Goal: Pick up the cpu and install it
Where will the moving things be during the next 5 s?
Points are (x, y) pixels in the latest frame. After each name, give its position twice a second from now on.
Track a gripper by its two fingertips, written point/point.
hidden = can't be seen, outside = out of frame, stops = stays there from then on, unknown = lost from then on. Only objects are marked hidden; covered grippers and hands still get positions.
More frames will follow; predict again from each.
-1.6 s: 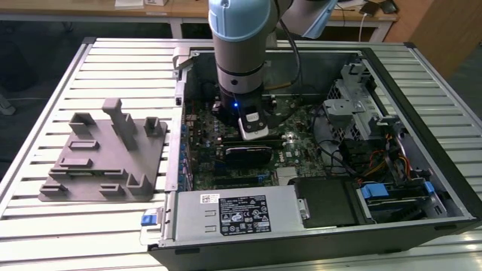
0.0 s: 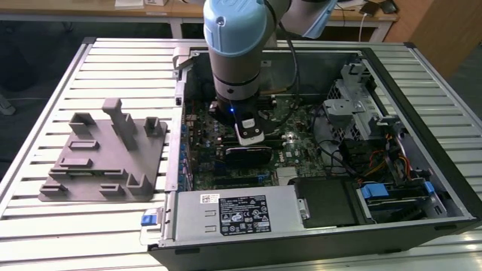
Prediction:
gripper: (239, 135)/(239, 135) (238, 136)/(237, 136) (237, 136)/(237, 136) (237, 136)/(236, 136) (237, 135)/(236, 135) (237, 131)/(237, 131) (238, 128)/(237, 128) (240, 131)/(239, 131) (245, 131)/(245, 131) (253, 130)/(253, 130) (258, 126)/(258, 126)

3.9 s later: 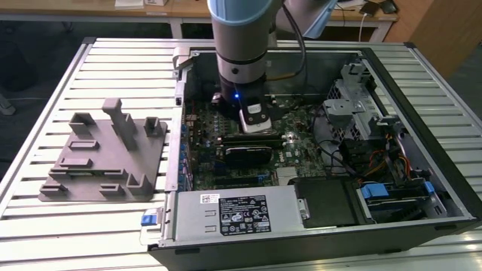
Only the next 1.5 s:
gripper: (244, 131)/(244, 131) (252, 131)/(252, 131) (258, 127)/(257, 127) (259, 123)/(258, 123)

